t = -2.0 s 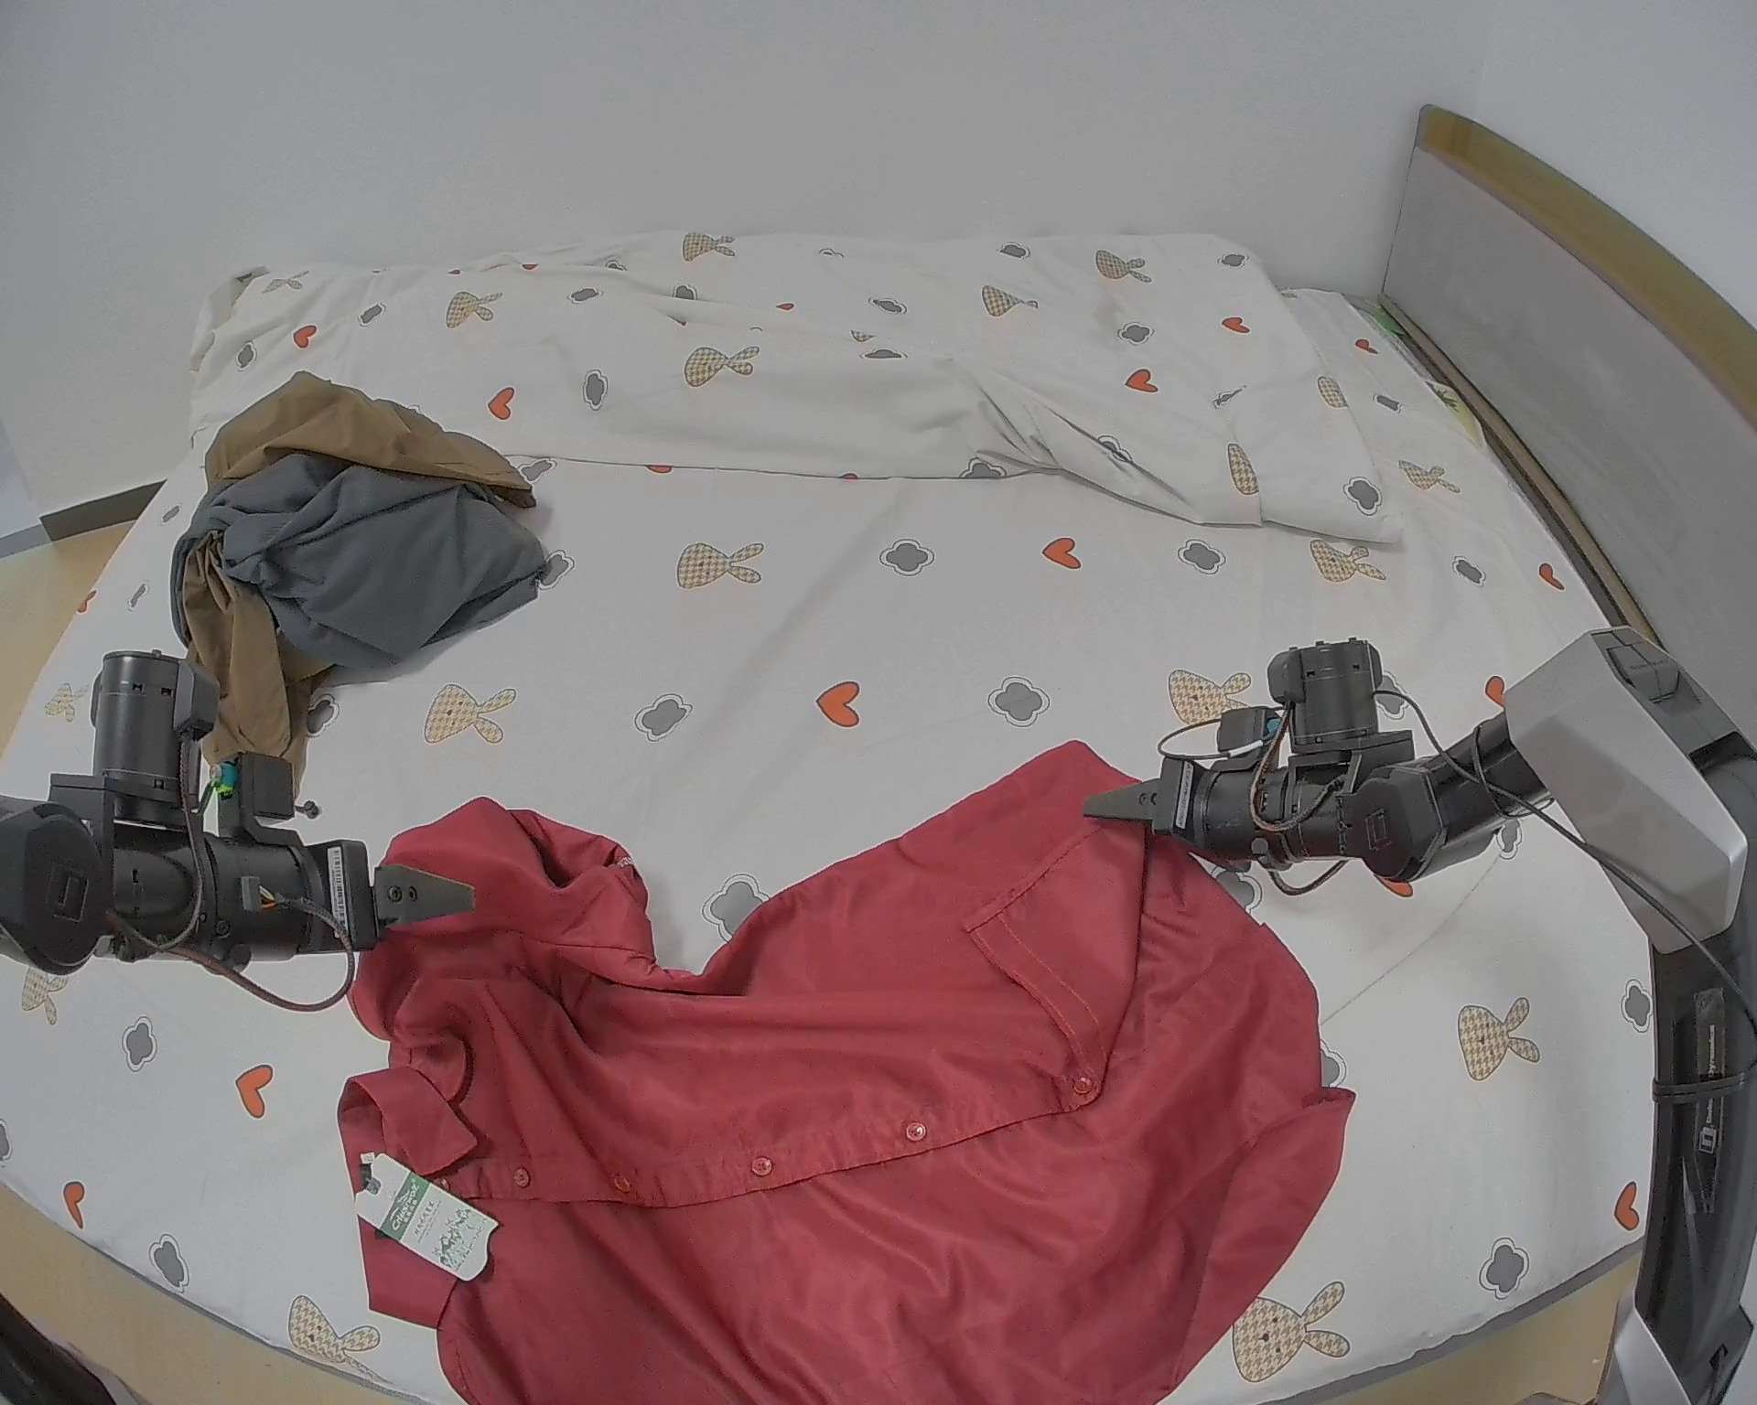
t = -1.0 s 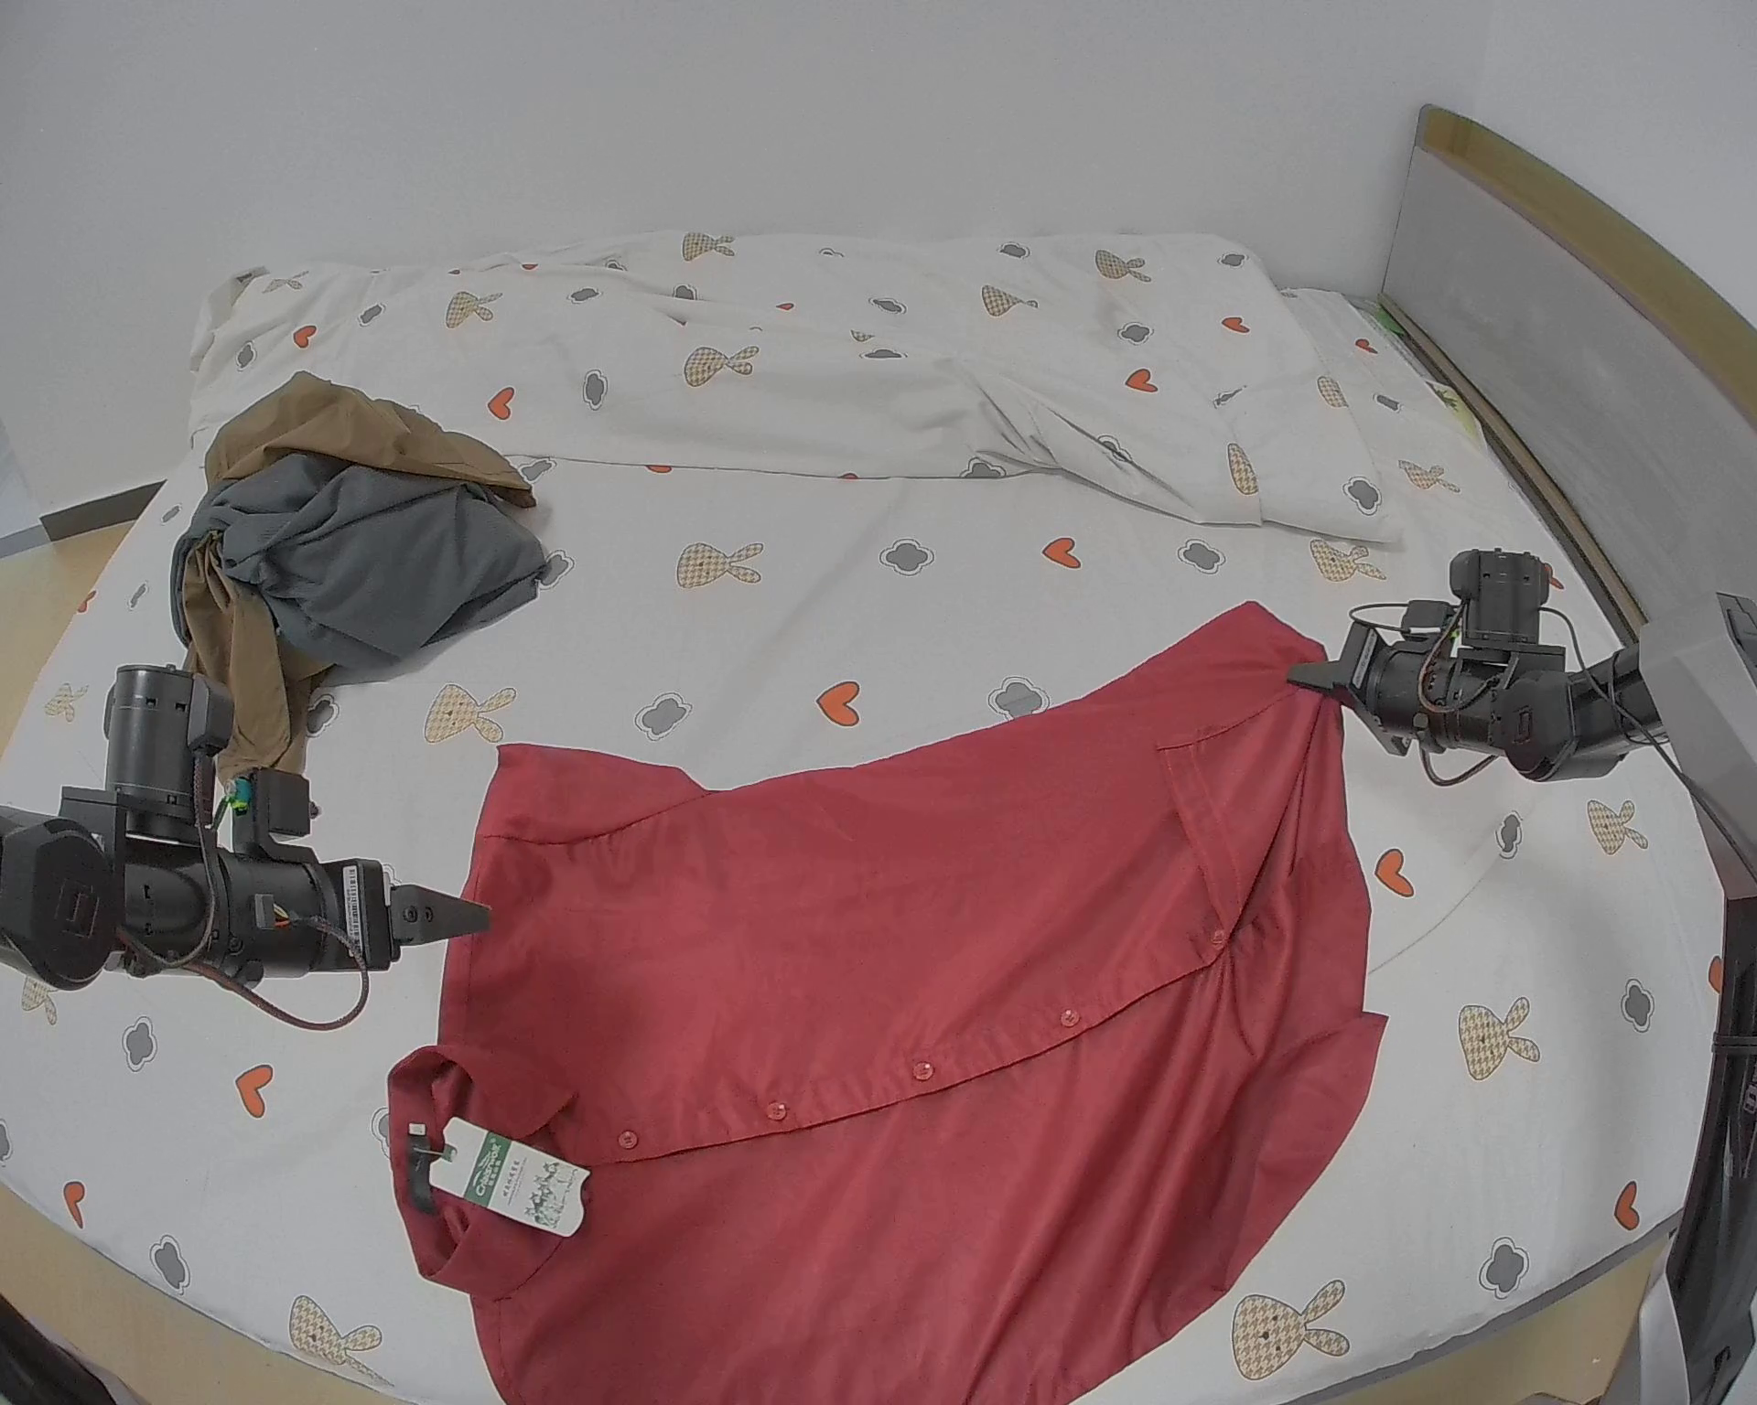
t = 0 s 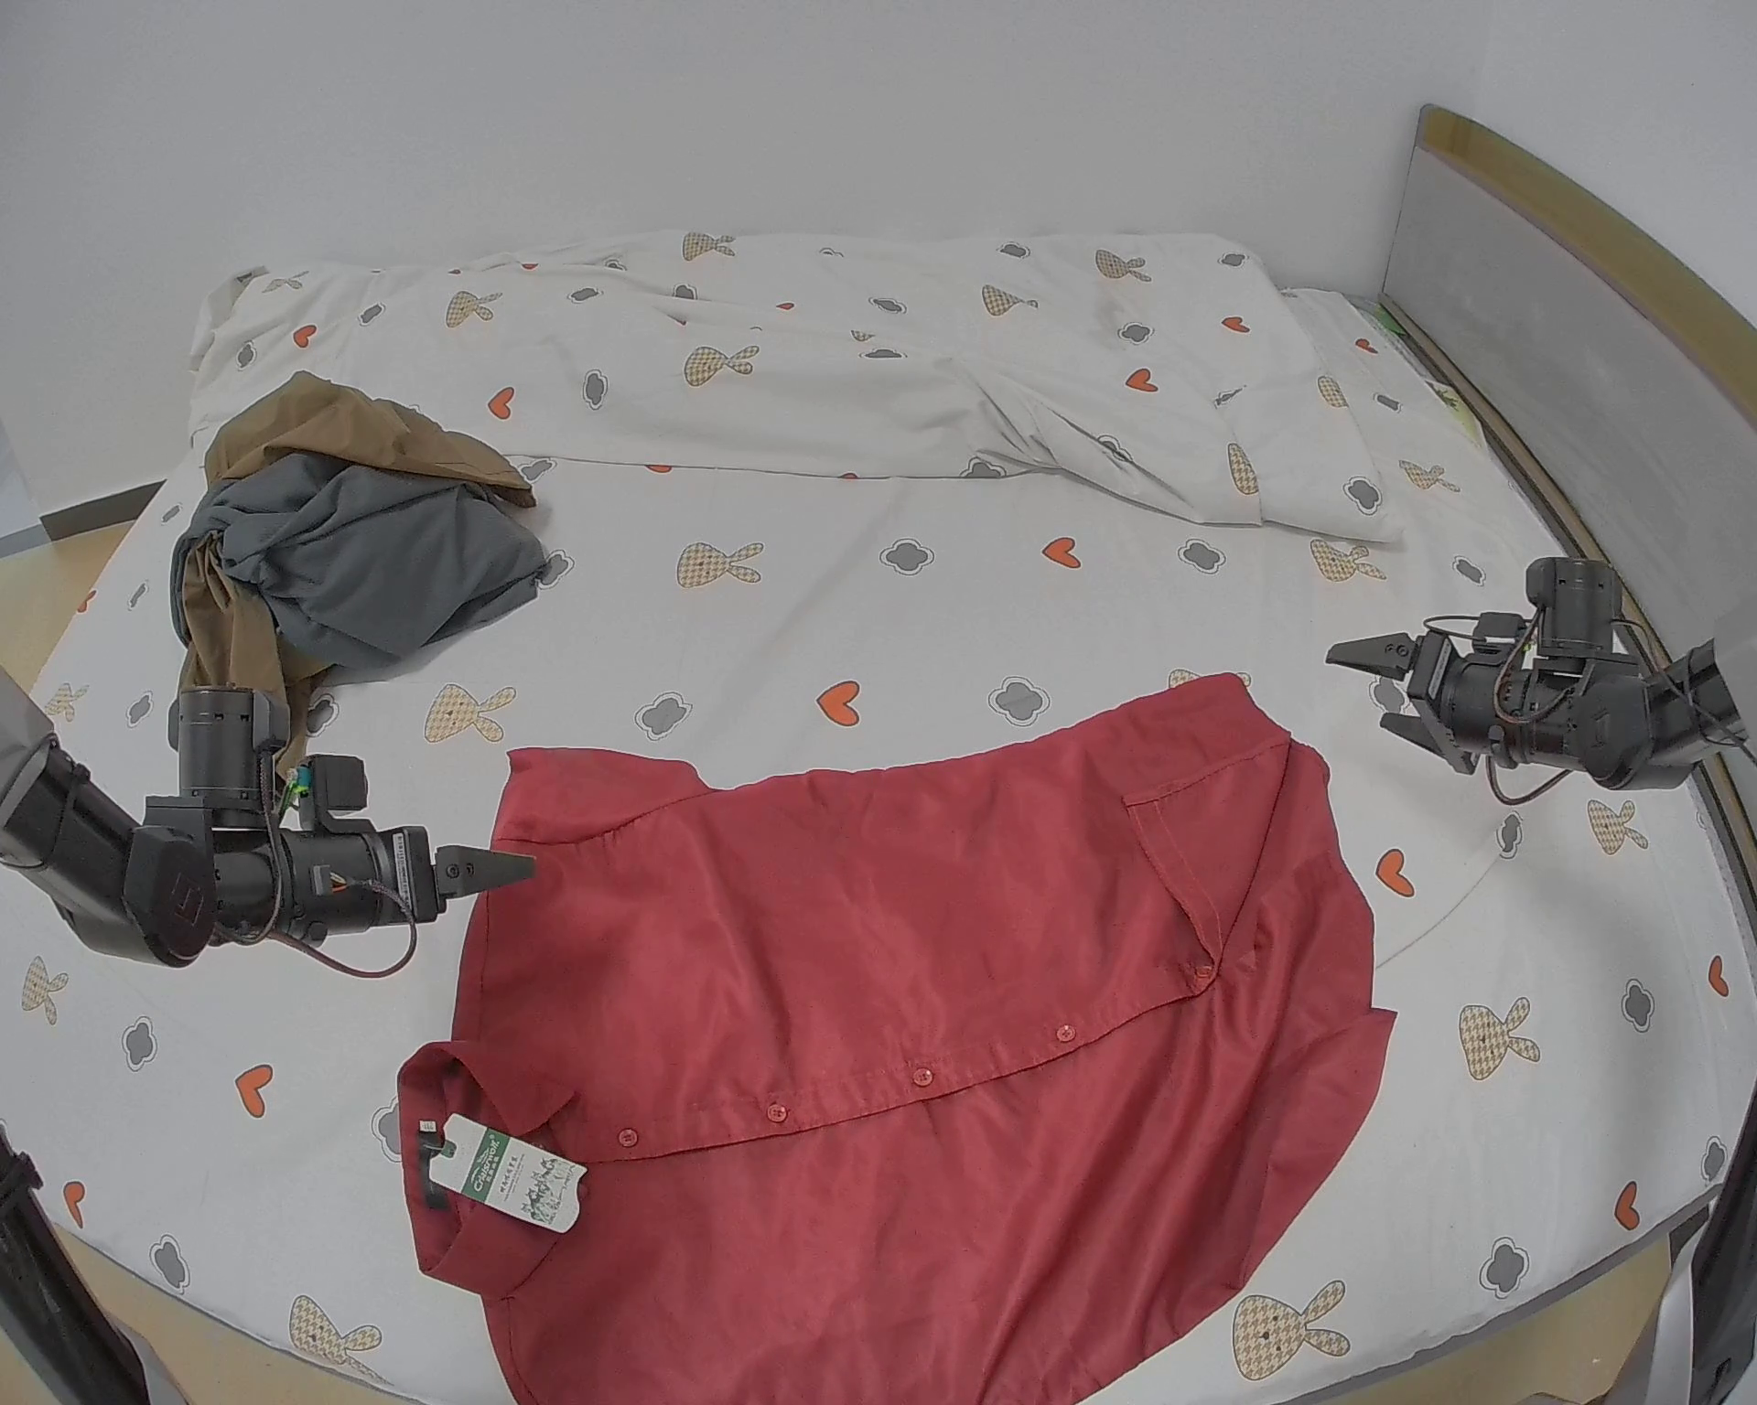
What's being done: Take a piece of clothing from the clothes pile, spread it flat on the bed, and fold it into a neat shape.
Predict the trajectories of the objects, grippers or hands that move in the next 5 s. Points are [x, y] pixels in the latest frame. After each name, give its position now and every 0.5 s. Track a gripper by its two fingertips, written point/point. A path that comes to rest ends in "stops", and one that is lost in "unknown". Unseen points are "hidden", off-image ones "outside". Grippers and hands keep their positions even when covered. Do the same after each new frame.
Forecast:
red button-up shirt: [903, 1070] [903, 1070] [902, 1069] [901, 1068] [895, 1058] [887, 1041] [880, 1028] stops
robot's left gripper: [447, 873]/[532, 860] [447, 854]/[517, 862] [512, 837]/[581, 852] [559, 842]/[563, 843] [544, 782]/[548, 782] [535, 731]/[539, 731] [531, 690]/[534, 690] [532, 673]/[536, 673] [535, 684]/[538, 684] [493, 776]/[550, 755] [405, 788]/[467, 778]
robot's right gripper: [1338, 648]/[1390, 717] [1431, 614]/[1471, 697] [1509, 640]/[1535, 723] [1502, 672]/[1529, 752] [1479, 695]/[1513, 770] [1474, 706]/[1509, 781] [1467, 713]/[1503, 787] [1464, 715]/[1501, 789] [1453, 724]/[1491, 798] [1435, 738]/[1476, 811] [1353, 713]/[1407, 780]

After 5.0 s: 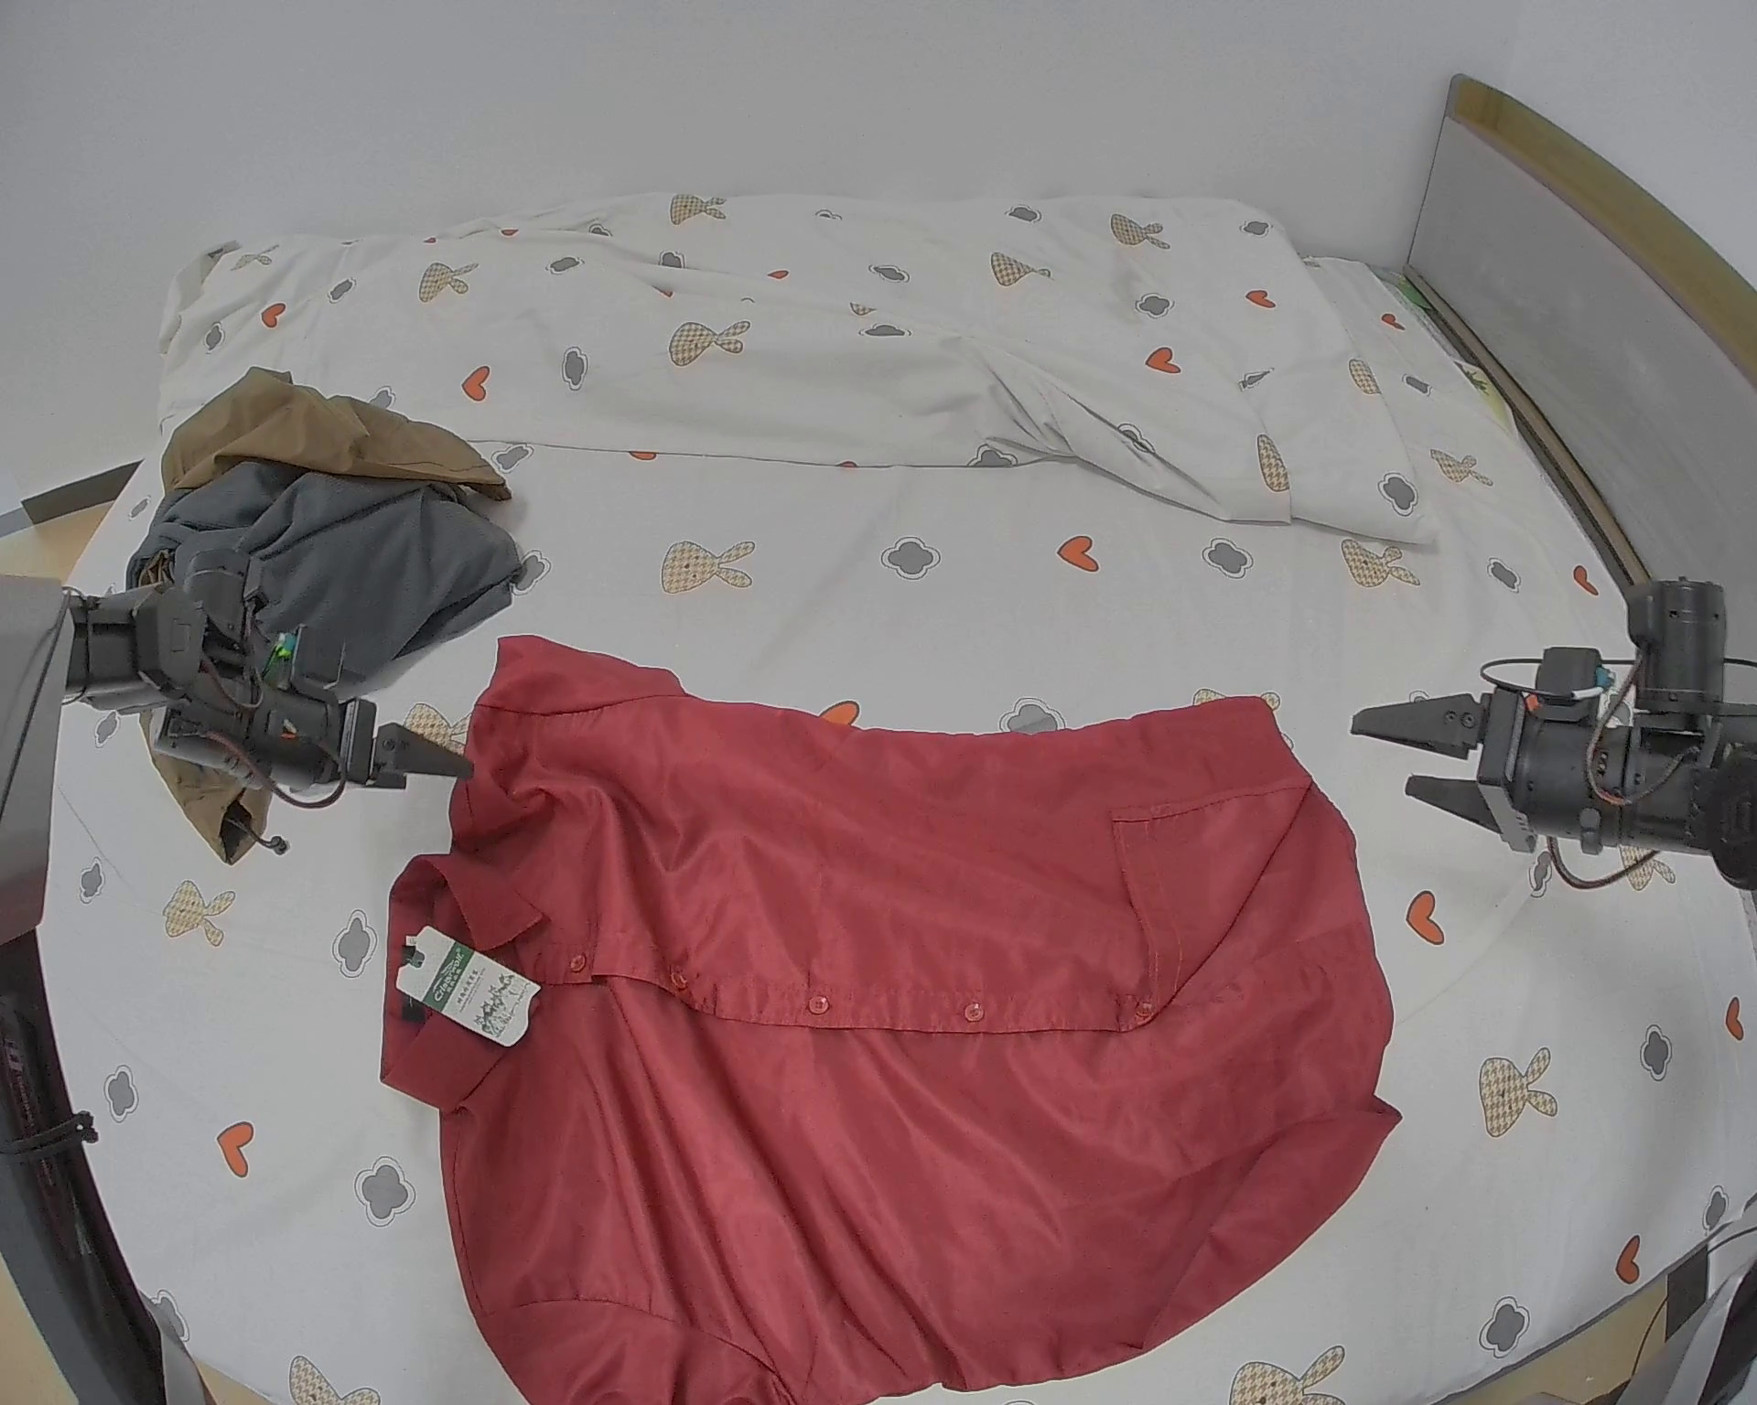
red button-up shirt: [870, 1029] [870, 1029] [870, 1029] [870, 1029] [878, 1017] [893, 1001] [910, 994] [926, 987] [936, 982] stops
robot's left gripper: [410, 779]/[472, 768] [370, 914]/[415, 899] [363, 970]/[400, 962] [366, 973]/[405, 971] [379, 986]/[417, 985] [386, 992]/[424, 992] [395, 996]/[435, 1002] stops
robot's right gripper: [1361, 718]/[1413, 785] [1245, 661]/[1308, 711] [1206, 709]/[1268, 752] [1213, 725]/[1258, 757] [1244, 707]/[1248, 709] [1329, 634]/[1333, 637] [1367, 618]/[1370, 622] [1366, 594]/[1418, 656] [1330, 791]/[1392, 849] [1389, 1009]/[1454, 1045] [1409, 1063]/[1471, 1095]

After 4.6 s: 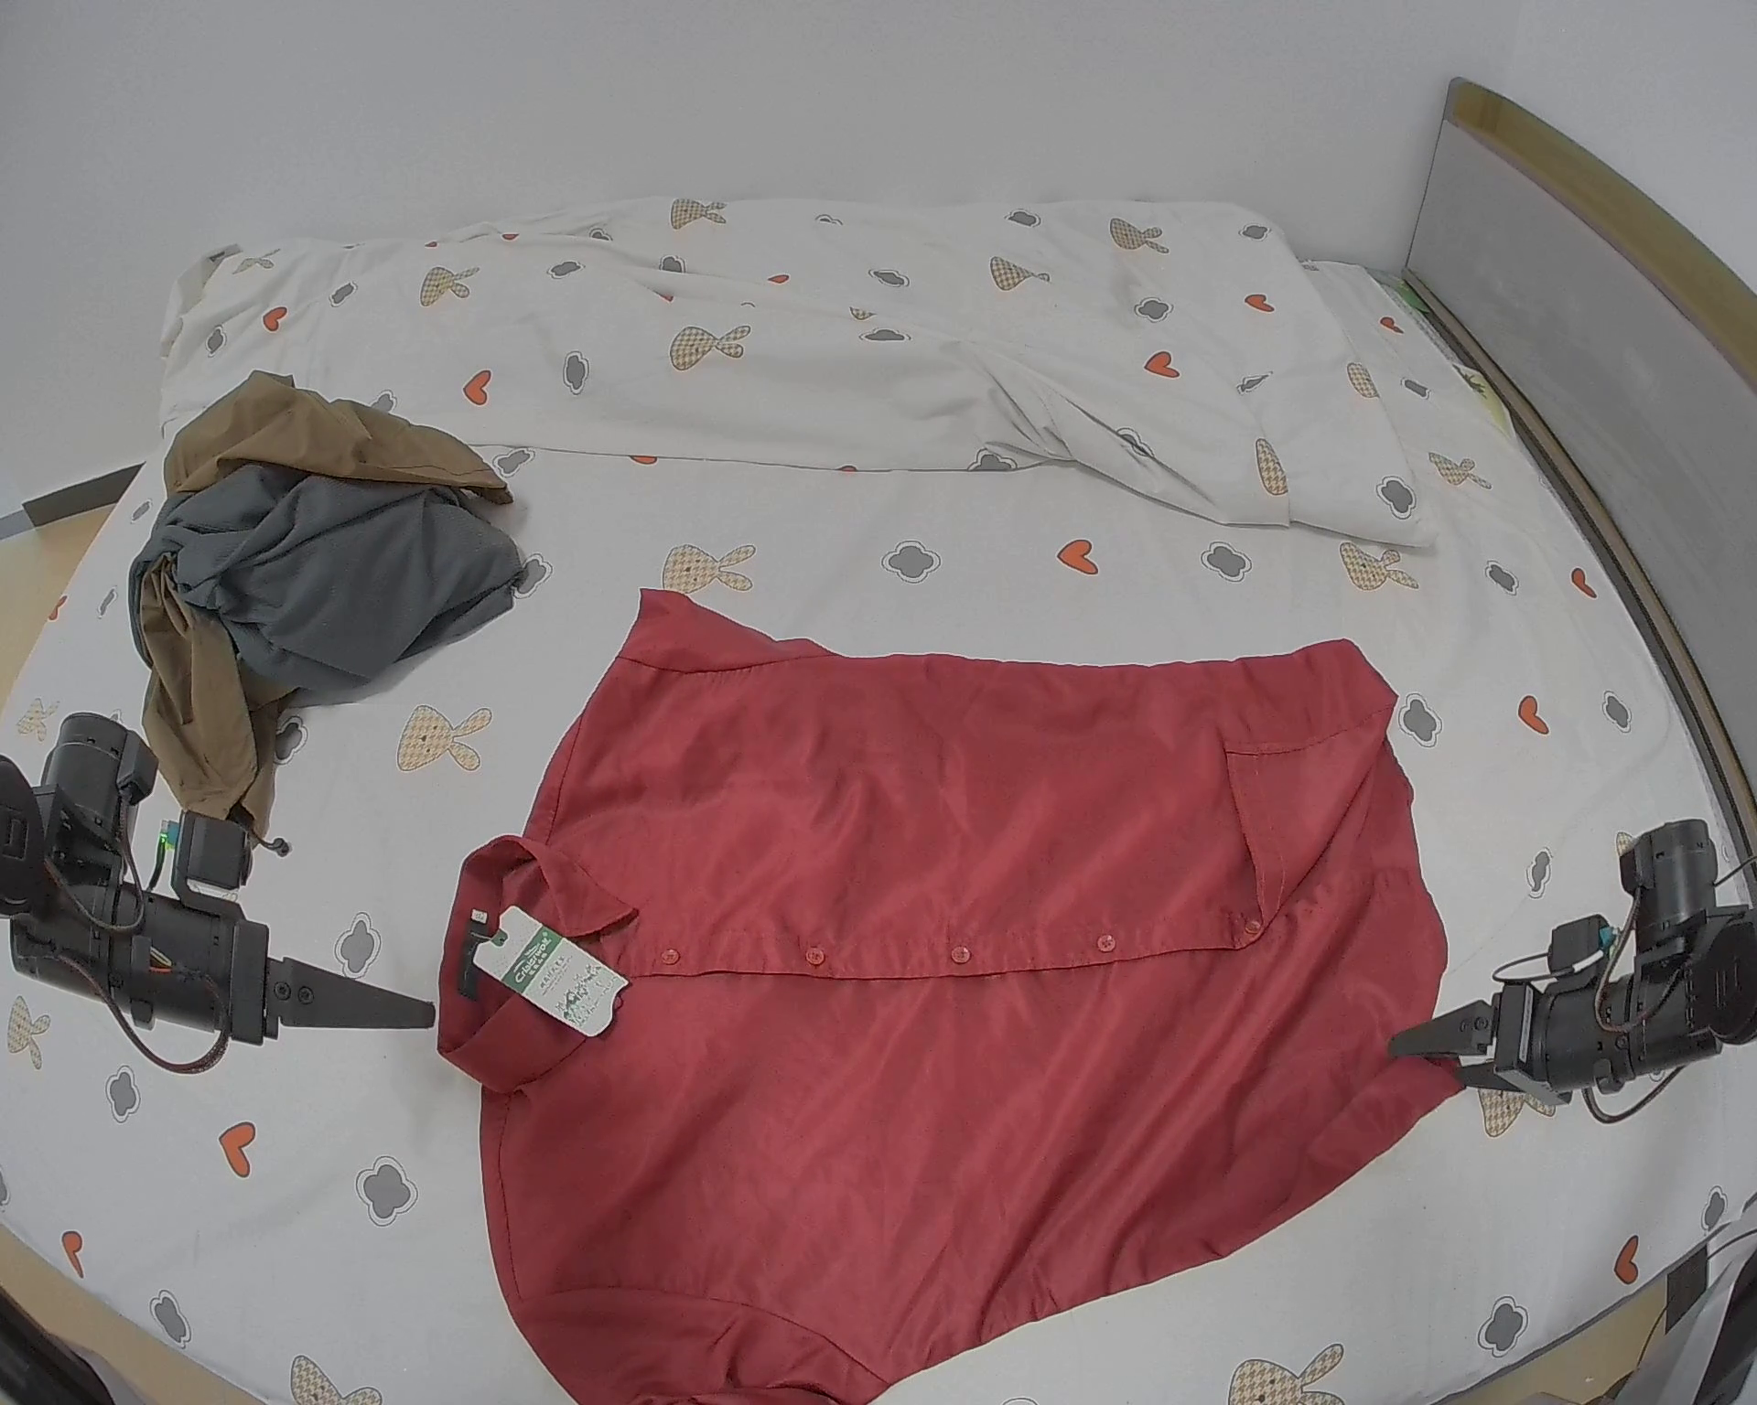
robot's right gripper: [1395, 1038]/[1460, 1073] [1410, 1073]/[1472, 1099] [1444, 1116]/[1508, 1132] [1402, 1032]/[1463, 1046] [1344, 1154]/[1428, 1158] [1381, 1159]/[1465, 1164] [1401, 1091]/[1481, 1108] [1365, 1105]/[1427, 1131] [1412, 1117]/[1416, 1119] [1467, 1105]/[1471, 1106] [1455, 1099]/[1509, 1117]

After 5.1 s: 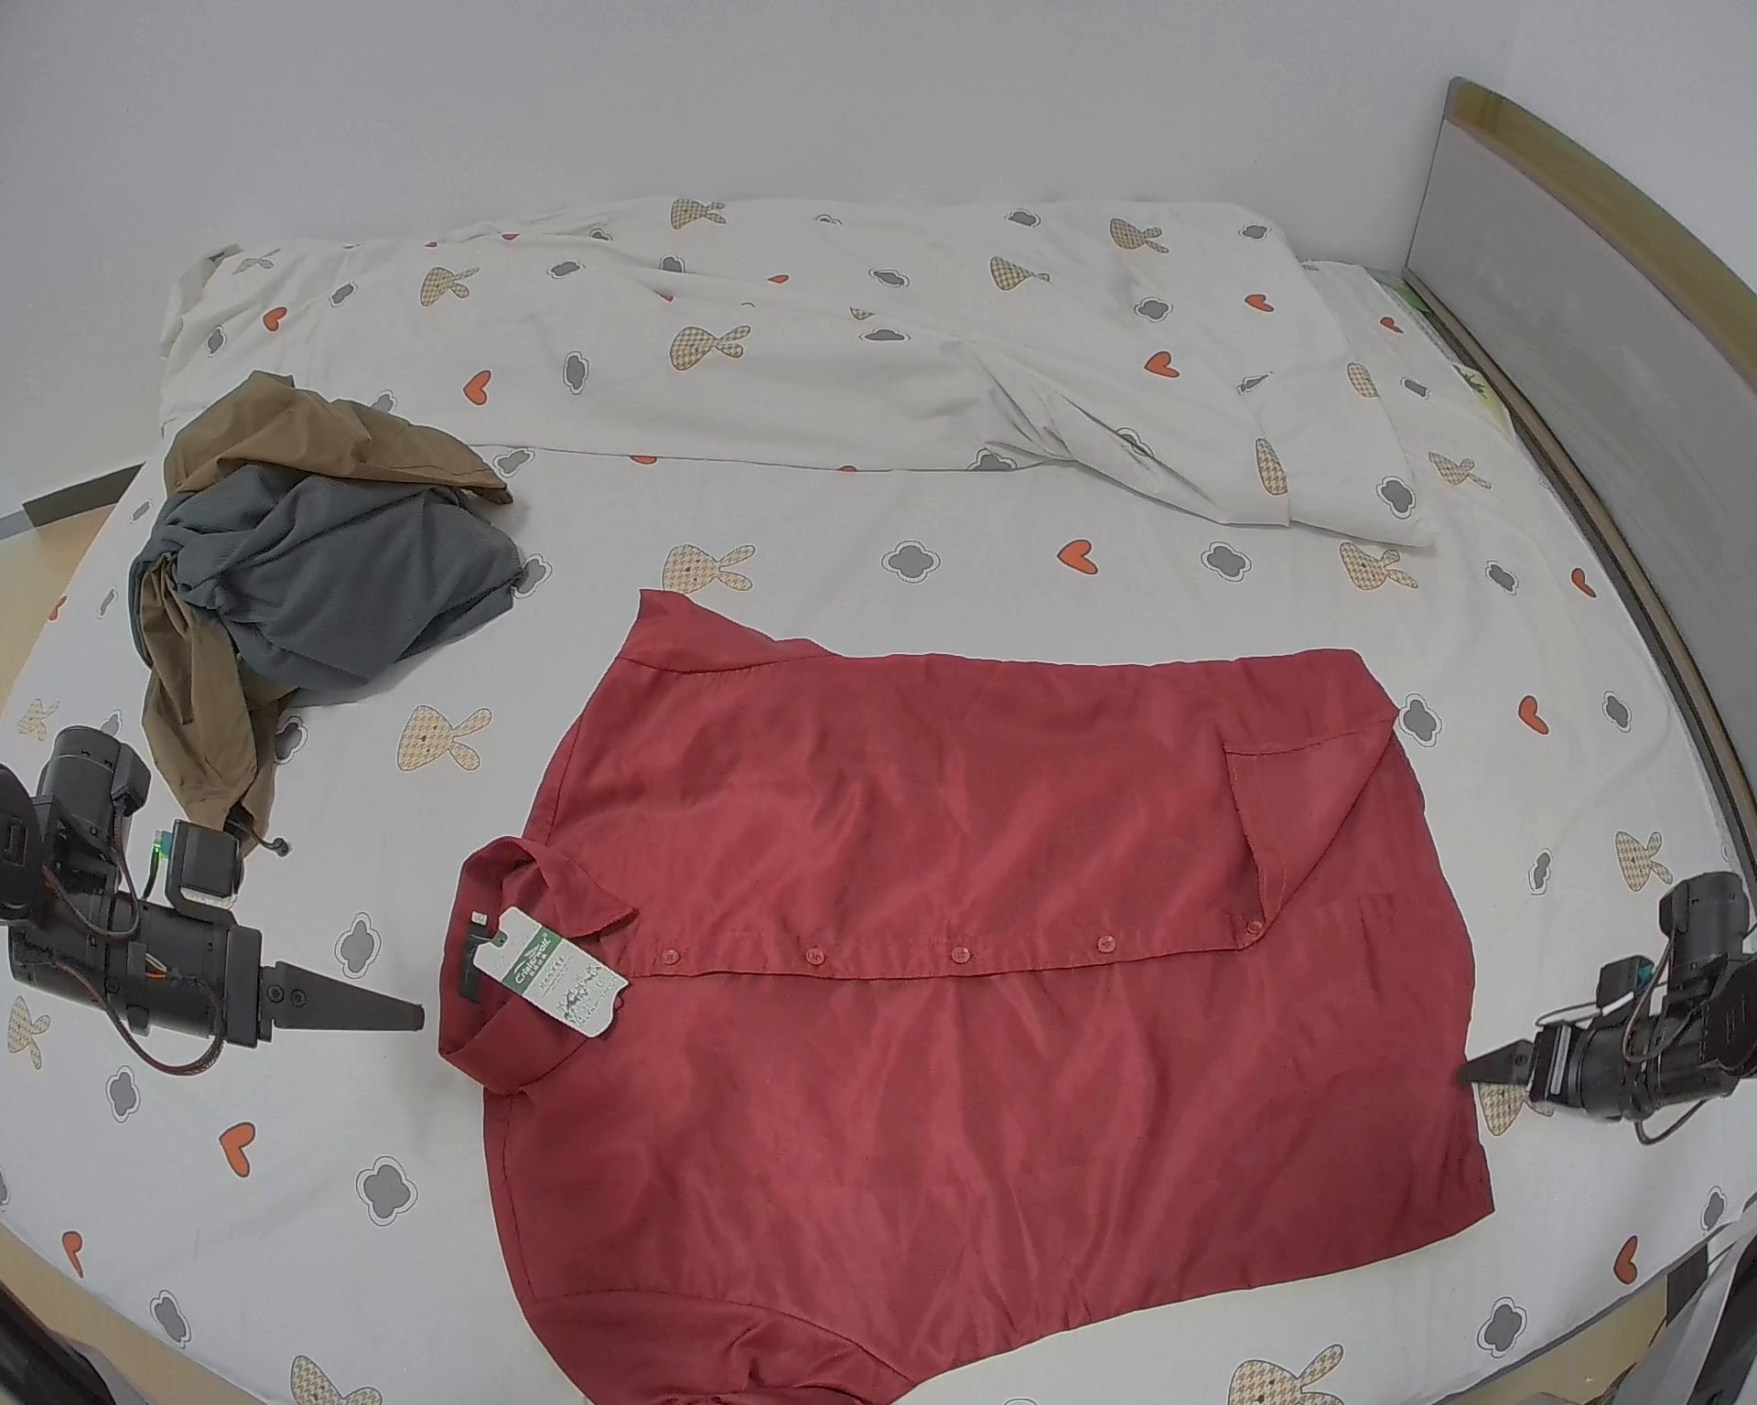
robot's left gripper: [379, 1000]/[419, 1007] [380, 1001]/[419, 1007] [380, 1003]/[420, 1008] [382, 1005]/[421, 1010] [383, 1006]/[422, 1011] [383, 1006]/[423, 1011] [383, 1004]/[423, 1008] [391, 1018]/[437, 1028] [426, 1110]/[521, 1157] [456, 864]/[557, 852] [519, 623]/[620, 593]
robot's right gripper: [1463, 1072]/[1534, 1095] [1407, 895]/[1501, 916] [1206, 799]/[1334, 810] [1203, 807]/[1326, 819] [1284, 798]/[1401, 814] [1396, 846]/[1512, 863] [1493, 864]/[1602, 895] [1448, 893]/[1533, 944] [1424, 1033]/[1501, 1071] [1412, 1096]/[1476, 1128] [1419, 1098]/[1482, 1131]

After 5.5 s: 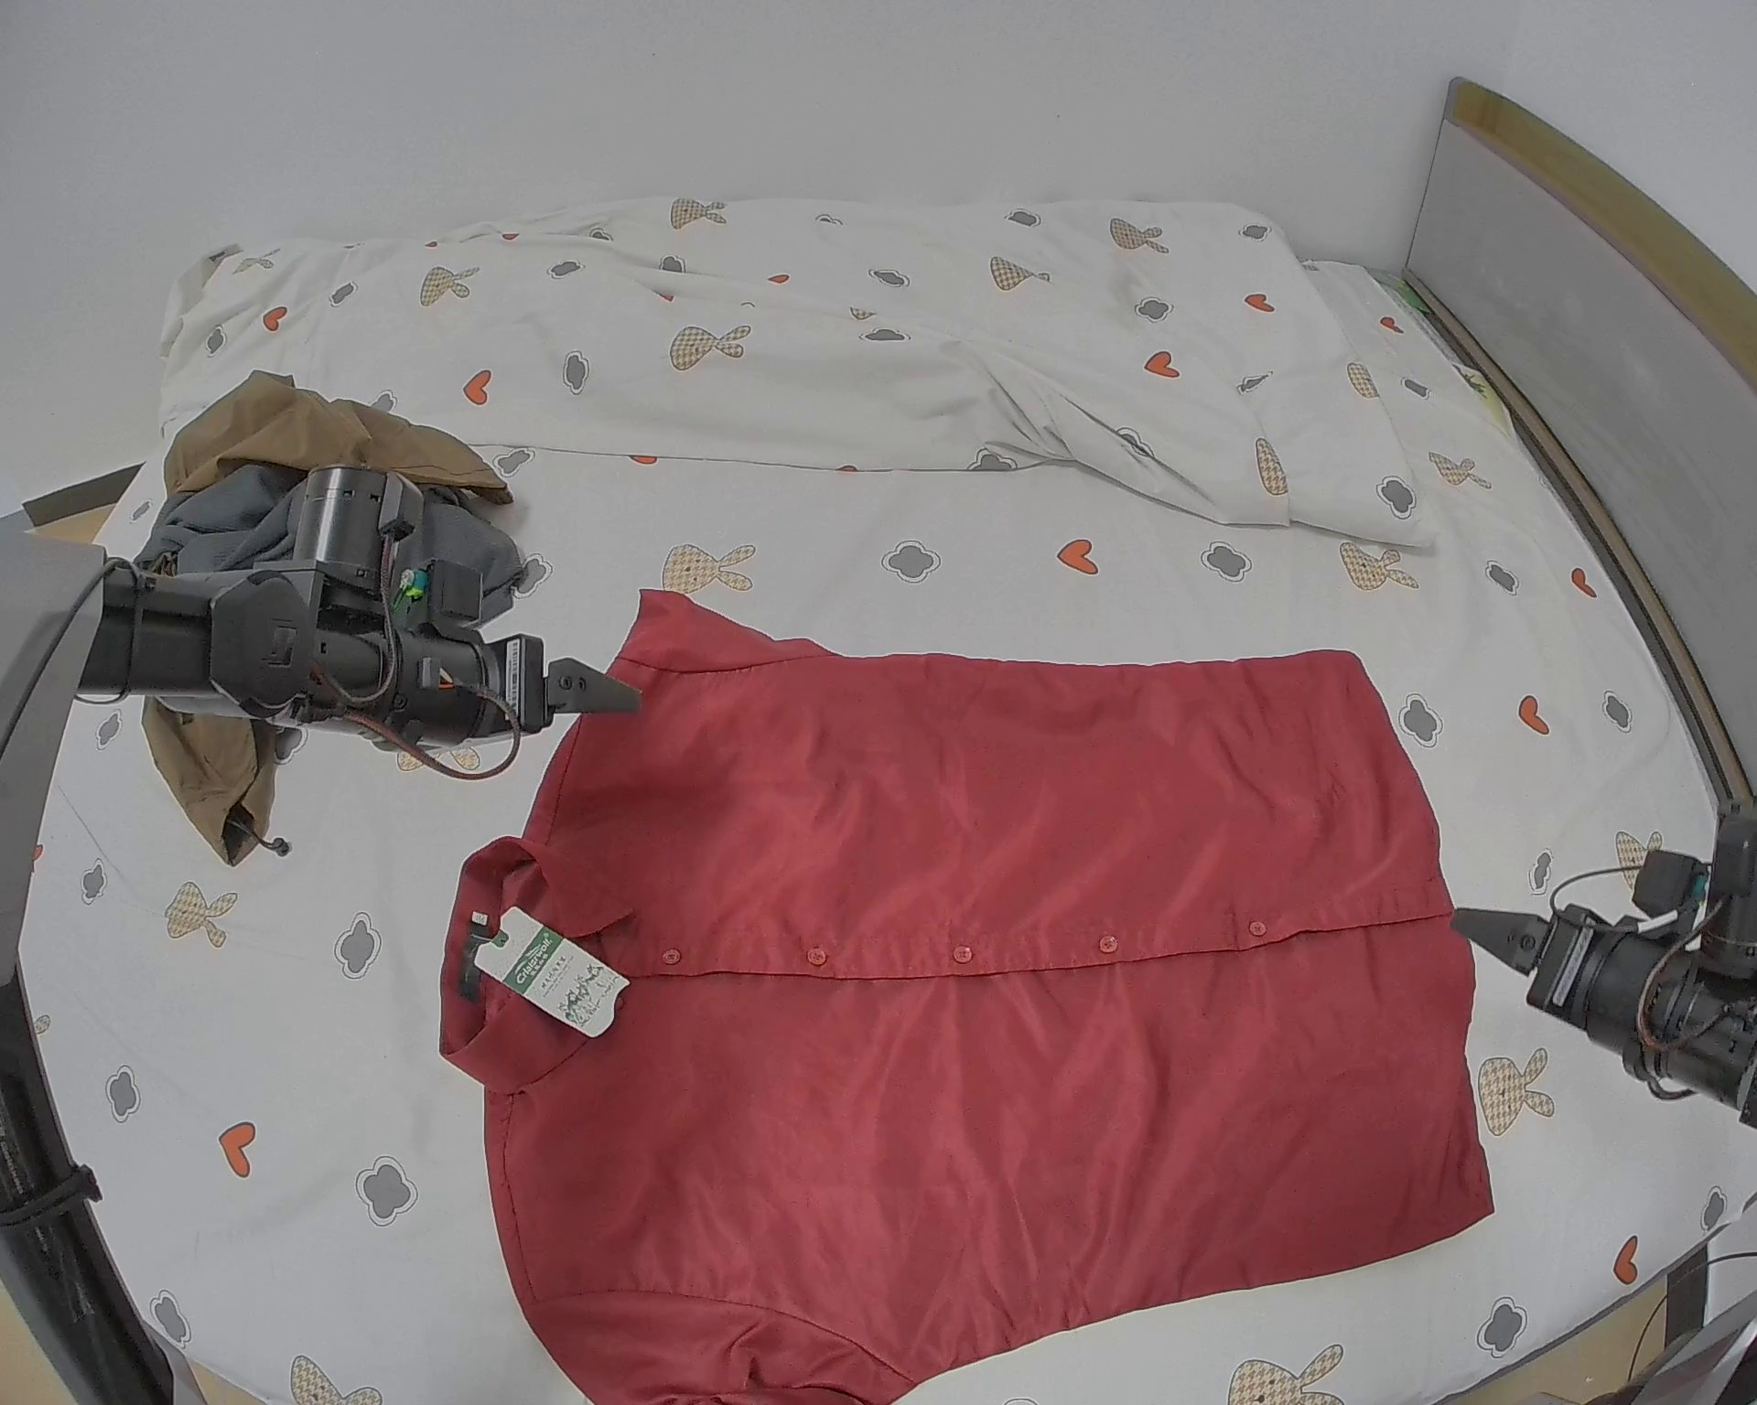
red button-up shirt: [964, 991] [964, 991] [965, 1020] [967, 1047] [969, 1062] stops
robot's left gripper: [542, 721]/[641, 700] [517, 754]/[618, 735] [516, 751]/[618, 732] [520, 758]/[621, 739] [525, 759]/[625, 741] [532, 764]/[632, 746] [553, 733]/[638, 713] [580, 724]/[657, 726] [627, 722]/[704, 731] [667, 744]/[672, 745] [659, 753]/[664, 754]
robot's right gripper: [1458, 916]/[1539, 963] [1427, 852]/[1518, 901] [1419, 858]/[1511, 905] [1418, 859]/[1511, 907] [1418, 855]/[1510, 904] [1418, 849]/[1510, 897] [1422, 844]/[1514, 894] [1419, 848]/[1511, 898] [1417, 851]/[1509, 900] [1411, 854]/[1503, 902] [1408, 863]/[1500, 909]

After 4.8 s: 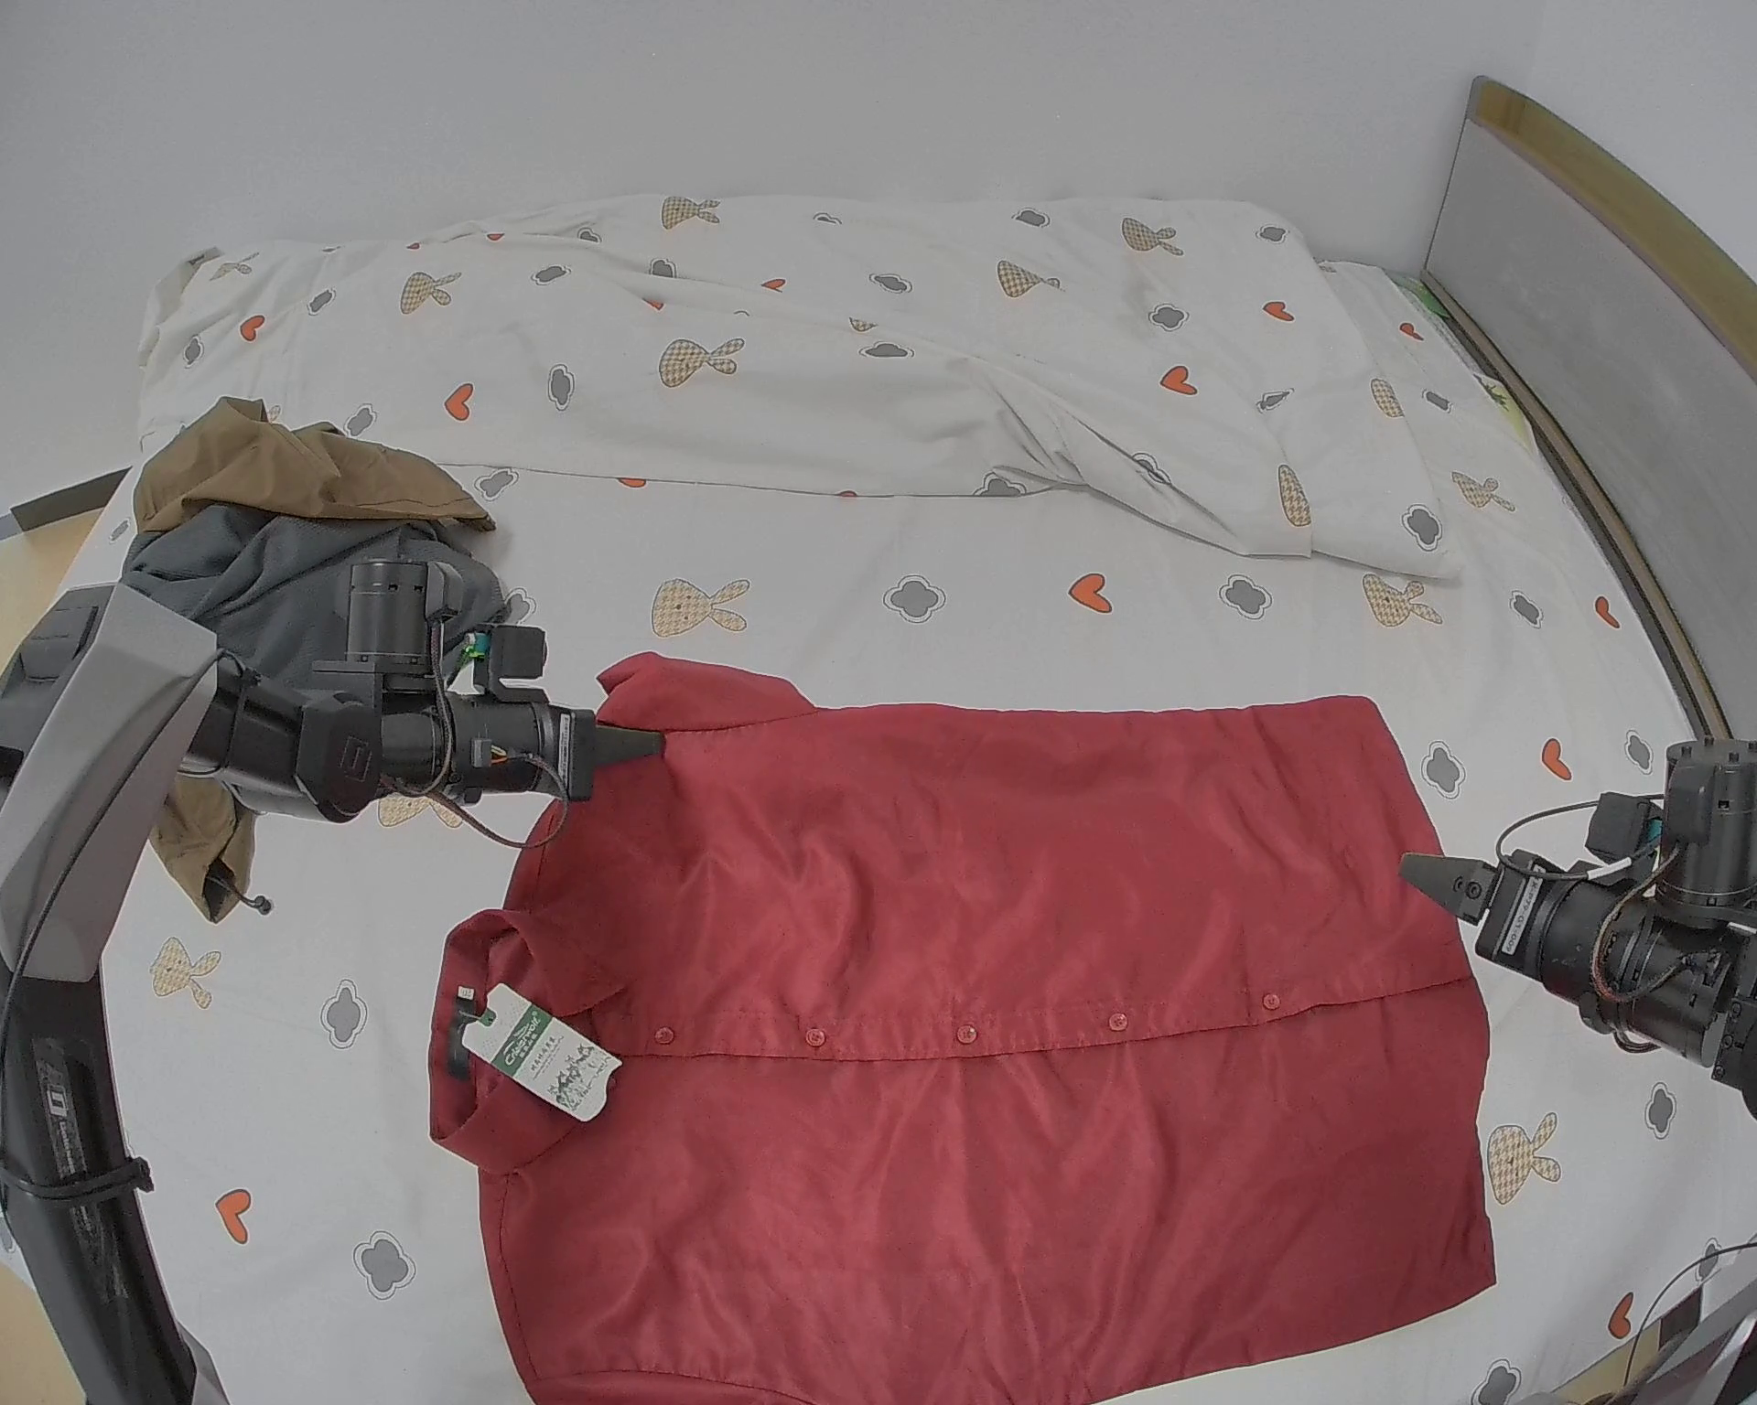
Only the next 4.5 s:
robot's left gripper: [658, 738]/[663, 739] [656, 766]/[661, 768] [644, 781]/[648, 782] [644, 791]/[649, 793] [647, 804]/[652, 806] [649, 812]/[654, 813] [650, 814]/[655, 815] [642, 815]/[647, 815] [592, 779]/[674, 791] [472, 762]/[562, 771]
robot's right gripper: [1409, 857]/[1501, 904] [1395, 855]/[1484, 898] [1386, 713]/[1464, 750] [1332, 702]/[1407, 740] [1318, 710]/[1392, 748] [1324, 727]/[1361, 747] [1357, 710]/[1361, 712] [1357, 757]/[1362, 759] [1344, 696]/[1419, 743] [1408, 704]/[1488, 747]

